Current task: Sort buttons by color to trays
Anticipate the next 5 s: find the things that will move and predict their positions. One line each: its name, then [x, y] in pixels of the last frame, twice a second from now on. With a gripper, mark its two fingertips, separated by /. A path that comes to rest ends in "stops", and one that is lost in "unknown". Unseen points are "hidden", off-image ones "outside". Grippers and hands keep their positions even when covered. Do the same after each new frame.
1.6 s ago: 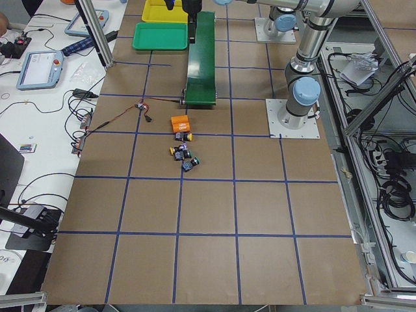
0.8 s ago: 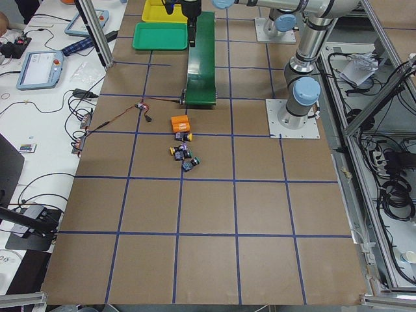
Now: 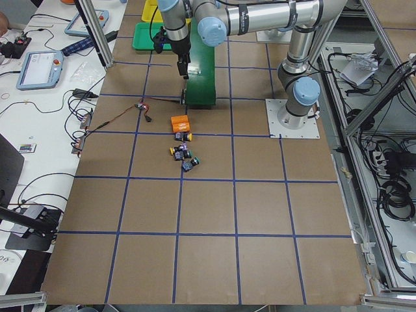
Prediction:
robot's left gripper: [187, 78]/[189, 63] [182, 110]/[185, 94] [176, 127]/[183, 111] [175, 137]/[184, 121] [176, 142]/[186, 128] [178, 143]/[187, 130] [178, 144]/[187, 131] [178, 145]/[187, 131] [180, 145]/[188, 132] [181, 144]/[186, 135] [180, 139]/[183, 133]

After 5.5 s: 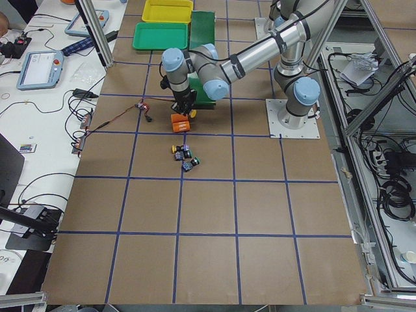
yellow push button: [188, 111] [191, 102] [195, 94] [198, 85] [198, 83] [198, 82] [198, 78] [198, 76] [199, 73] [199, 71] [199, 68]
robot's left gripper: [185, 115]/[191, 110] [196, 86]/[203, 84] [197, 83]/[204, 83] [196, 86]/[203, 87] [186, 83]/[202, 86] [176, 105]/[194, 105] [174, 133]/[193, 130] [172, 146]/[190, 143] [171, 151]/[188, 147] [177, 152]/[194, 147] [179, 150]/[195, 144]

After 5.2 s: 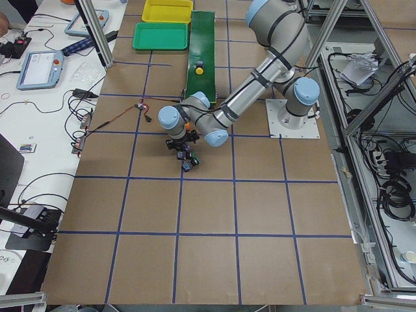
yellow push button: [199, 68] [199, 65] [199, 63] [200, 60] [200, 58] hidden hidden hidden hidden [200, 46] [200, 44]
yellow push button: [182, 147] [182, 139] [182, 131] [185, 116] [191, 89] [195, 86] [198, 83] [198, 80] [198, 77] [198, 74] [198, 72]
robot's left gripper: [178, 149]/[194, 142] [179, 148]/[193, 142] [183, 141]/[188, 139] [183, 115]/[189, 114] [191, 90]/[197, 89] [196, 86]/[204, 86] [190, 82]/[207, 82] [179, 100]/[197, 98] [176, 130]/[191, 121] [178, 151]/[188, 137] [177, 162]/[185, 147]
robot's right gripper: [204, 0]/outside [208, 0]/outside [211, 3]/[198, 1] [214, 8]/[200, 7] [212, 12]/[198, 11] [209, 17]/[196, 16] stops

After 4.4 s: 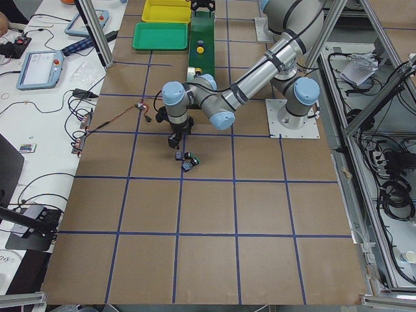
yellow push button: [198, 75] [198, 72] [198, 70] [198, 68] [199, 65] [199, 63] hidden hidden hidden hidden hidden
green push button: [185, 155] [185, 155] [185, 155] [187, 134] [189, 109] [191, 85] [194, 79] [197, 81] [199, 83] [200, 84] hidden
robot's left gripper: [178, 148]/[189, 134] [178, 159]/[186, 144] [178, 162]/[184, 150] [180, 151]/[184, 144] [185, 113]/[190, 107] [188, 90]/[196, 87] [189, 80]/[198, 79] [193, 80]/[201, 81] [192, 74]/[207, 76] [178, 88]/[195, 88] [174, 111]/[191, 104]
robot's right gripper: [209, 18]/[196, 17] [209, 18]/[196, 17] [209, 18]/[196, 17] [209, 20]/[196, 20] [208, 23]/[195, 22] [208, 26]/[194, 25] [208, 27]/[194, 27] [207, 29]/[195, 28] [206, 29]/[196, 29] [202, 28]/[196, 28] [190, 21]/[184, 20]

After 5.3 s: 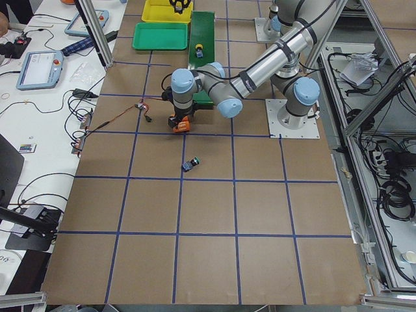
yellow push button: [199, 51] [199, 49] [199, 47] [199, 45] [199, 42] [200, 40] hidden hidden hidden hidden hidden
orange cylinder with white print: [181, 127] [181, 127] [181, 127] [181, 127] [181, 127] [181, 127] [185, 116] [194, 96] [202, 78] [204, 72] [202, 75]
robot's left gripper: [177, 128]/[191, 117] [184, 135]/[189, 119] [187, 133]/[186, 117] [187, 135]/[184, 120] [187, 135]/[184, 122] [185, 133]/[184, 125] [181, 130]/[183, 122] [187, 107]/[192, 100] [199, 81]/[208, 77] [201, 74]/[210, 74] [197, 78]/[206, 78]
robot's right gripper: [181, 14]/[175, 12] [180, 8]/[174, 6] [181, 7]/[175, 6] [184, 6]/[173, 3] [194, 1]/[181, 0] [205, 13]/[191, 13] [208, 24]/[194, 23] [208, 30]/[195, 28] [206, 34]/[192, 32] [203, 36]/[193, 35] [195, 30]/[190, 29]

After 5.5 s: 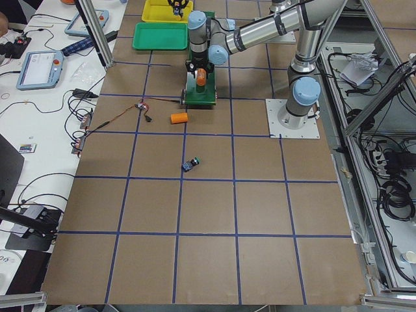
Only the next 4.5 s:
yellow push button: [177, 8] [174, 12] [171, 14] [169, 15] stops
green push button: hidden hidden hidden hidden [202, 40] [202, 38] [202, 36] [202, 34] [199, 30] [197, 27]
orange cylinder with white print: [201, 77] [200, 75] [200, 73] [200, 70] [200, 67] [200, 64] [201, 62] [201, 61] [201, 58] [201, 57]
robot's left gripper: [196, 78]/[207, 79] [187, 84]/[204, 83] [171, 98]/[187, 92] [169, 108]/[179, 96] [174, 118]/[176, 104] [178, 123]/[177, 109] [178, 126]/[176, 112] [181, 126]/[177, 113] [180, 126]/[178, 118] [180, 120]/[180, 112]
robot's right gripper: [180, 15]/[175, 13] [174, 8]/[170, 7] [175, 8]/[167, 6] [181, 4]/[168, 1] [199, 8]/[186, 7] [205, 19]/[191, 18] [207, 25]/[193, 24] [208, 30]/[194, 29] [206, 33]/[196, 32] [196, 27]/[189, 26]

